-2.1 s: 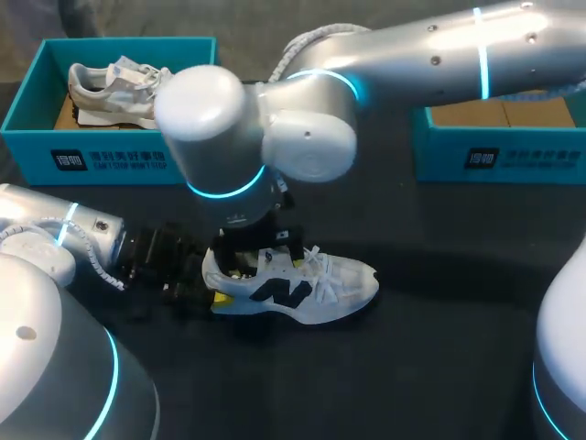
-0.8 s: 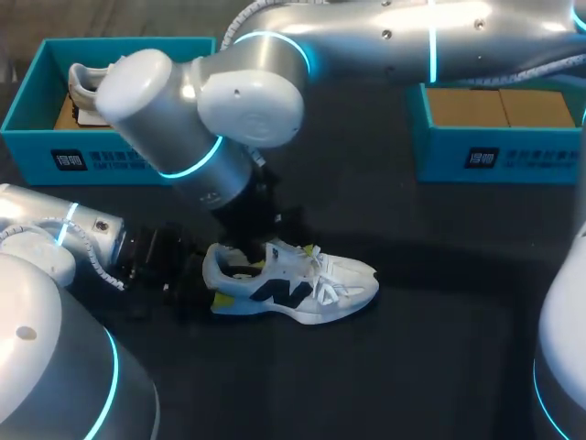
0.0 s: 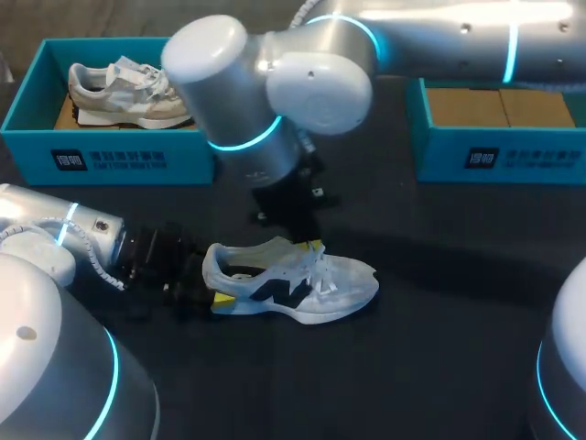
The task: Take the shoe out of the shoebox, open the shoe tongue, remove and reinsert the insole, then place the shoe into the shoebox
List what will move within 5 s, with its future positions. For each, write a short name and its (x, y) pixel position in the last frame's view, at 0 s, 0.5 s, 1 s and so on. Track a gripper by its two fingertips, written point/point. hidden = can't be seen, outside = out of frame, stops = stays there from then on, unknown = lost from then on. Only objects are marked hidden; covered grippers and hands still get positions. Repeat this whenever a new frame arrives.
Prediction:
robot's right gripper: (313, 248)/(315, 248) (332, 248)/(333, 248) (352, 255)/(353, 255) (352, 267)/(366, 268) (332, 262)/(380, 265) (297, 236)/(349, 234) (267, 241)/(318, 224) (265, 247)/(312, 221) (248, 246)/(291, 214) (256, 260)/(276, 217) (268, 238)/(271, 228)

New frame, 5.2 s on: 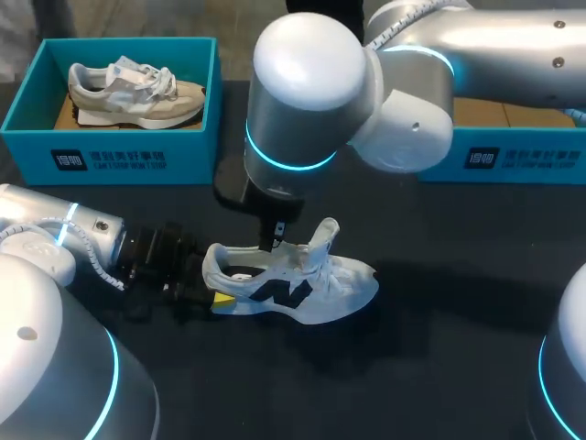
black insole: (288, 286) (288, 286) (288, 286) (288, 286) (288, 286) (288, 286) (288, 286) (289, 285) (290, 283) (291, 279) (290, 273)
robot's right gripper: (269, 233)/(269, 233) (268, 246)/(268, 246) (262, 259)/(262, 259) (273, 269)/(273, 269) (272, 271)/(272, 270) (272, 283)/(274, 270) (270, 286)/(272, 274) (273, 283)/(274, 282) (277, 284)/(277, 283) (278, 273)/(278, 273) (281, 258)/(281, 258)

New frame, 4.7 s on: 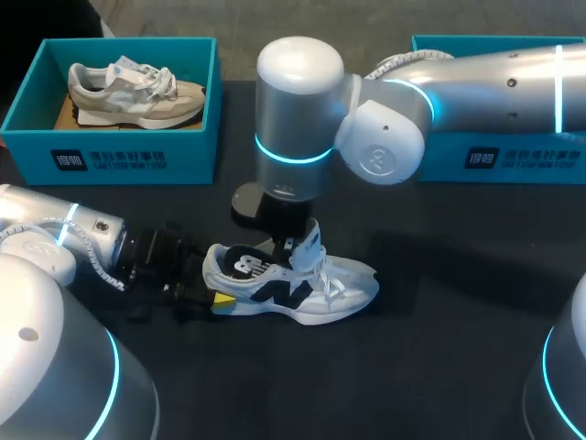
black insole: (292, 278) (288, 270) (281, 267) (274, 263) (270, 261) (270, 261) (268, 260) (267, 259) (255, 222) (244, 185) (243, 173)
robot's right gripper: (283, 268)/(283, 267) (276, 254)/(276, 253) (259, 239)/(259, 238) (248, 244)/(249, 240) (253, 239)/(254, 225) (254, 240)/(254, 231) (243, 255)/(242, 245) (239, 248)/(239, 247) (227, 216)/(227, 215) (220, 165)/(220, 164) (223, 157)/(223, 156)

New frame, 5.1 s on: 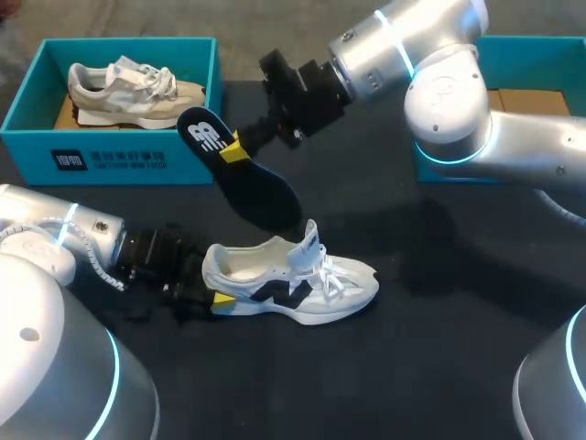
black insole: (244, 172) (234, 145) (233, 94) (259, 67) (301, 75) (331, 87) (352, 96) (373, 106) (407, 126) (411, 148) (408, 153)
robot's right gripper: (223, 157)/(223, 156) (217, 136)/(216, 135) (214, 60)/(214, 60) (251, 16)/(251, 16) (292, 33)/(292, 33) (321, 44)/(321, 44) (321, 52)/(321, 52) (362, 66)/(363, 66) (403, 81)/(403, 81) (405, 105)/(405, 105) (404, 107)/(405, 108)

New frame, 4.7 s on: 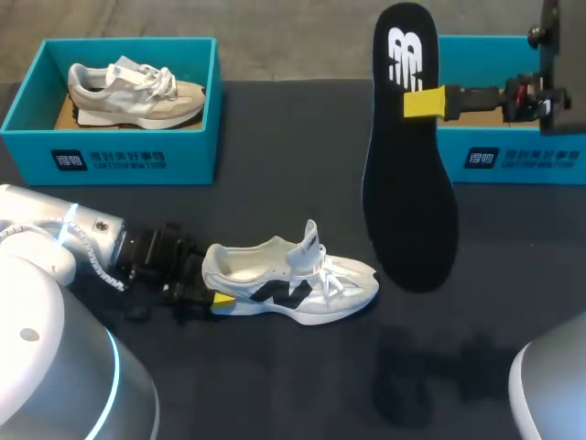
robot's left gripper: (238, 266)/(233, 299) (241, 265)/(234, 297) (236, 256)/(226, 294) (223, 256)/(213, 295) (216, 245)/(203, 282) (214, 243)/(201, 279) (214, 240)/(203, 274) (206, 236)/(201, 271) (209, 229)/(203, 269) (215, 218)/(209, 261) (212, 218)/(207, 261)

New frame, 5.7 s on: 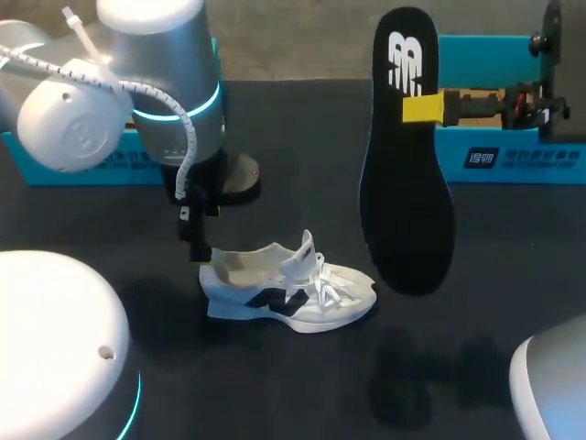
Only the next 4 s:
white sneaker with black logo: (287, 289) (287, 289) (287, 289) (287, 289) (287, 287) (285, 283) (282, 277) (273, 265) (274, 251)
robot's left gripper: (212, 217)/(207, 261) (233, 207)/(228, 251) (258, 220)/(253, 261) (275, 233)/(272, 272) (280, 249)/(279, 262) (276, 255)/(276, 257) (271, 250)/(270, 253) (268, 238)/(266, 240) (273, 224)/(270, 224)

